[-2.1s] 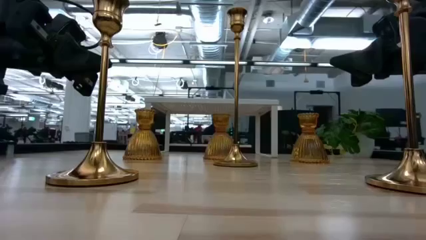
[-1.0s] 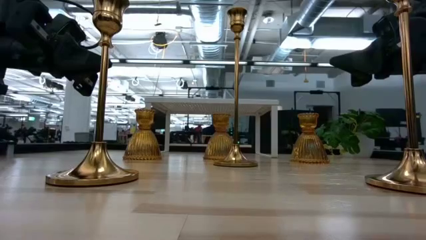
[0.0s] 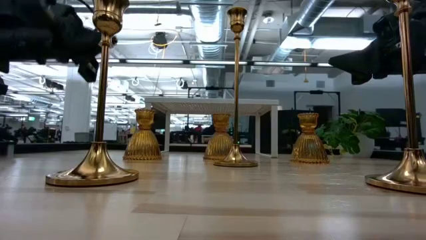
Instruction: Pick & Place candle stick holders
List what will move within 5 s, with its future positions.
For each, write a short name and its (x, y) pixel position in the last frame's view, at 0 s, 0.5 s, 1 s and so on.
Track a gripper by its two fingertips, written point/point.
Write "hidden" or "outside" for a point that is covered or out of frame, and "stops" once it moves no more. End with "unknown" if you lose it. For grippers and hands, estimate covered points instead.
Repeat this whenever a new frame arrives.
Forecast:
left gripper: (116, 40)/(116, 43) (128, 18)/(126, 21) (153, 0)/(147, 1) (151, 5)/(144, 6) (148, 17)/(147, 21) (148, 14)/(147, 25) (149, 11)/(148, 26) (153, 18)/(152, 32) (173, 48)/(172, 59) (193, 52)/(194, 65) (214, 56)/(216, 71)
right gripper: (329, 60)/(329, 63) (332, 16)/(333, 18) (324, 12)/(326, 14) (304, 34)/(306, 36) (273, 41)/(274, 43) (249, 54)/(250, 61) (238, 57)/(237, 74) (254, 51)/(247, 73) (270, 19)/(262, 39) (280, 12)/(277, 25) (290, 5)/(291, 11)

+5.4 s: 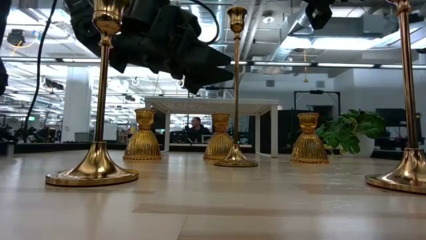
tall brass candlestick holder: (236, 87) (236, 87) (236, 87) (236, 87) (237, 87) (233, 45) (221, 28) (204, 44) (188, 59) (184, 65) (182, 67)
left gripper: (231, 60)/(234, 76) (235, 60)/(238, 75) (239, 61)/(241, 74) (241, 63)/(243, 72) (242, 64)/(242, 69) (235, 27)/(235, 32) (221, 13)/(221, 17) (207, 30)/(205, 33) (193, 48)/(190, 49) (189, 55)/(185, 56) (187, 58)/(184, 59)

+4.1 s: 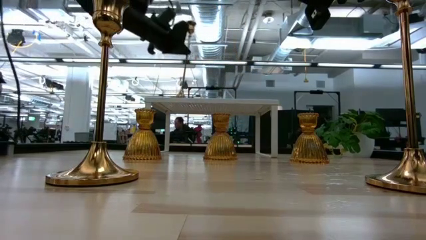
left gripper: (190, 51)/(187, 53) (188, 56)/(185, 56) (187, 59)/(184, 59) (188, 61)/(184, 61) (189, 62)/(178, 62) (189, 61)/(175, 61) (183, 53)/(168, 53) (171, 35)/(155, 36) (161, 20)/(144, 22) (159, 12)/(148, 17) (157, 4)/(151, 12)
right gripper: (296, 0)/(299, 0) (294, 0)/(297, 0) (294, 0)/(296, 0) (294, 0)/(296, 0) (294, 0)/(296, 0) (294, 0)/(296, 0) (297, 0)/(297, 3) (303, 0)/(300, 10) (318, 2)/(313, 18) (367, 12)/(364, 33) (416, 21)/(416, 47)

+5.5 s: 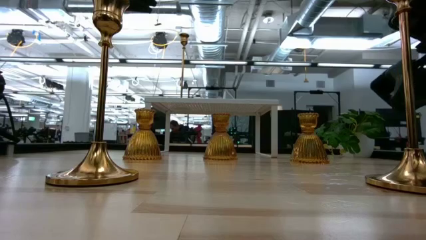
medium brass candlestick holder: (409, 80) (409, 80) (409, 80) (405, 81) (389, 73) (337, 46) (277, 31) (251, 45) (225, 59) (222, 61) (214, 74)
right gripper: (425, 37)/(425, 63) (425, 47)/(418, 71) (425, 59)/(398, 77) (408, 67)/(396, 78) (382, 63)/(380, 69) (327, 33)/(327, 38) (268, 15)/(268, 18) (243, 34)/(244, 36) (219, 52)/(220, 54) (216, 55)/(217, 57) (208, 67)/(210, 69)

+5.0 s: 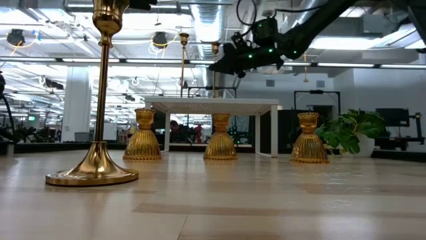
right gripper: (208, 67)/(210, 69) (208, 69)/(210, 70) (208, 68)/(213, 70) (207, 68)/(217, 70) (209, 66)/(222, 70) (228, 66)/(239, 69) (280, 47)/(284, 56) (326, 10)/(333, 17) (337, 0)/(346, 7) (324, 0)/(332, 5) (303, 0)/(305, 3)

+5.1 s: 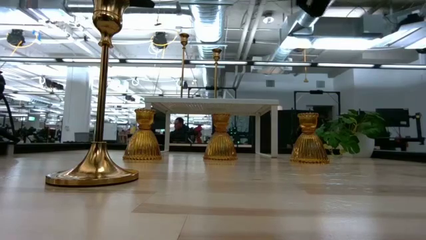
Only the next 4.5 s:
left gripper: (160, 0)/(154, 5) (162, 0)/(157, 1) (162, 0)/(156, 0) (162, 0)/(156, 0) (162, 0)/(157, 0) (162, 0)/(157, 1) (160, 0)/(156, 0) (145, 0)/(140, 0) (135, 0)/(130, 1) (133, 0)/(127, 1)
right gripper: (298, 0)/(297, 3) outside outside (252, 2)/(254, 4) (214, 10)/(214, 24) (177, 18)/(174, 44) (162, 21)/(159, 56) (158, 27)/(158, 61) (122, 44)/(131, 76) (67, 67)/(89, 101)

